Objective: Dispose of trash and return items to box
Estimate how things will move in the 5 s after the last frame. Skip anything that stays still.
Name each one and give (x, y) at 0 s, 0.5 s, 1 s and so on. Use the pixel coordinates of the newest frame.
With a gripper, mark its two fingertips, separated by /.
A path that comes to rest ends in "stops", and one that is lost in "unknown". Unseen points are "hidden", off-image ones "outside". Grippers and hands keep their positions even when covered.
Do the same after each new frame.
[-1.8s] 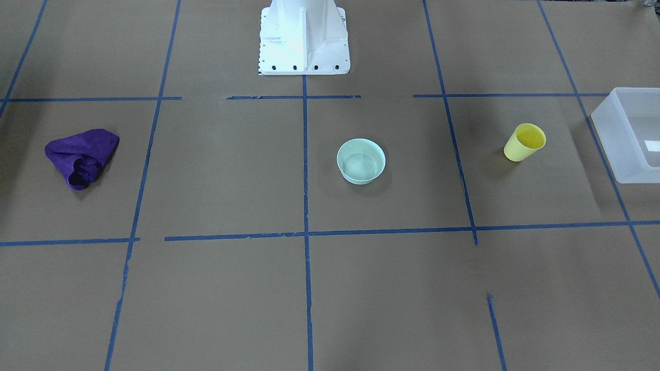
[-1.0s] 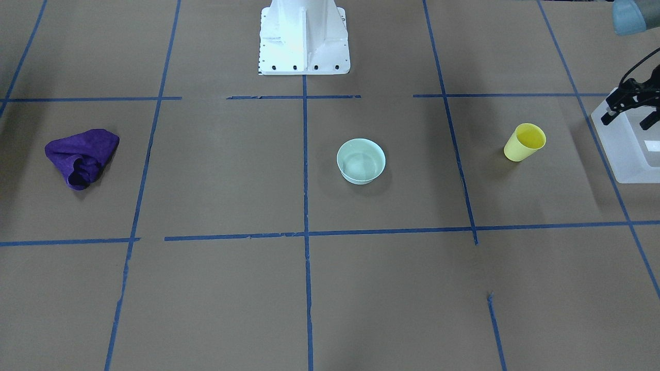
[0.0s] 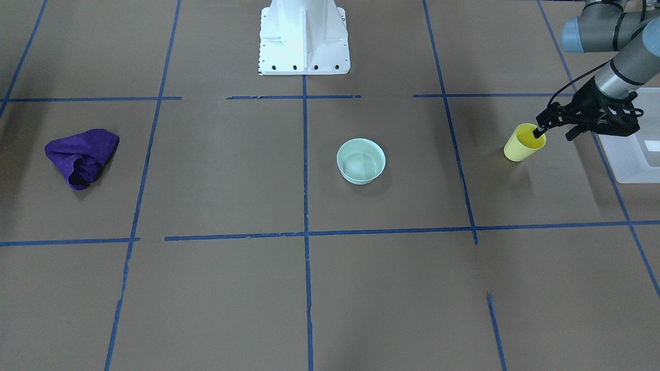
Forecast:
yellow plastic cup: (524, 142) (524, 142) (524, 142) (526, 139) (548, 135) (587, 132) hidden hidden hidden hidden hidden
crumpled purple cloth: (82, 157) (82, 157) (82, 157) (82, 157) (82, 157) (82, 157) (82, 157) (82, 157) (82, 157) (80, 158) (68, 155)
robot's left gripper: (566, 138)/(535, 135) (556, 140)/(526, 137) (541, 140)/(523, 138) (531, 138)/(530, 138) (547, 132)/(547, 132) (616, 131)/(615, 131) outside outside outside outside outside
robot's right gripper: outside outside outside outside outside (22, 155)/outside (72, 151)/(35, 158) (98, 146)/(62, 154) (98, 144)/(62, 151) (92, 147)/(68, 151) (79, 148)/(76, 148)

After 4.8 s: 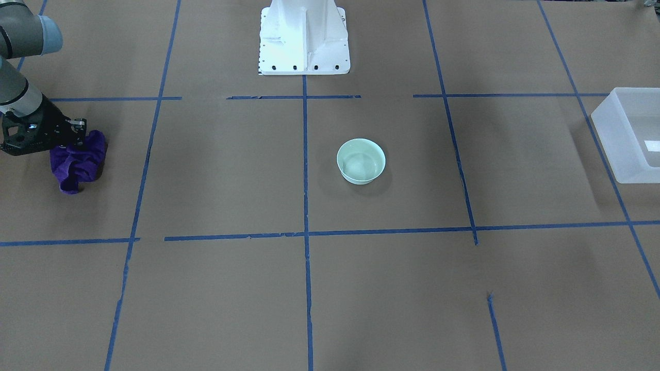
crumpled purple cloth: (78, 160) (56, 149) (34, 138) (11, 127) hidden hidden hidden hidden hidden hidden hidden
robot's left gripper: outside outside outside outside outside outside/(659, 133) outside outside outside/(643, 118) (588, 127)/(554, 121) (539, 124)/(509, 119)
robot's right gripper: (85, 149)/(77, 151) (68, 142)/(64, 143) (35, 124)/(31, 125) outside outside outside outside outside outside outside outside

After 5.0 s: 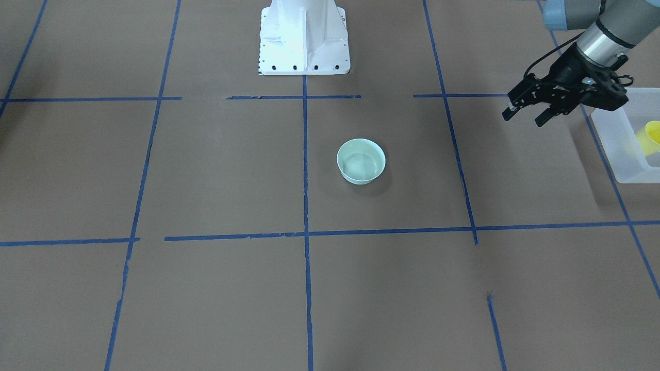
mint green bowl: (361, 161) (361, 161) (361, 161) (361, 161) (361, 161) (374, 160) (395, 158) (415, 156) (485, 158) (584, 163) hidden
robot's left gripper: (534, 125)/(503, 119) (474, 128)/(445, 125) (423, 135)/(391, 137) (401, 145)/(370, 148) (395, 152)/(368, 155) (384, 153)/(368, 155) (379, 153)/(378, 153) (423, 151)/(422, 152) (495, 161)/(494, 161) (614, 164)/(612, 164) outside

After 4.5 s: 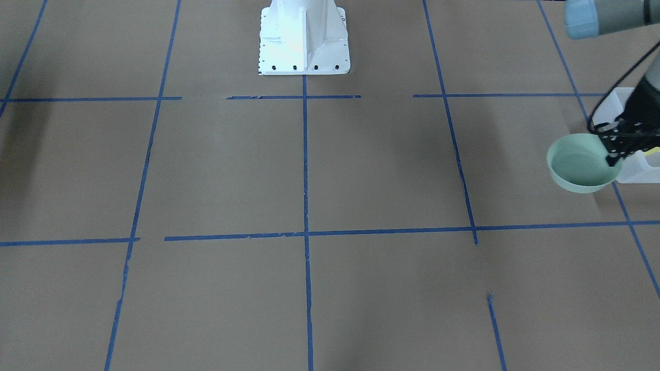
robot's left gripper: (614, 164)/(612, 164) outside outside outside outside outside outside outside outside outside outside

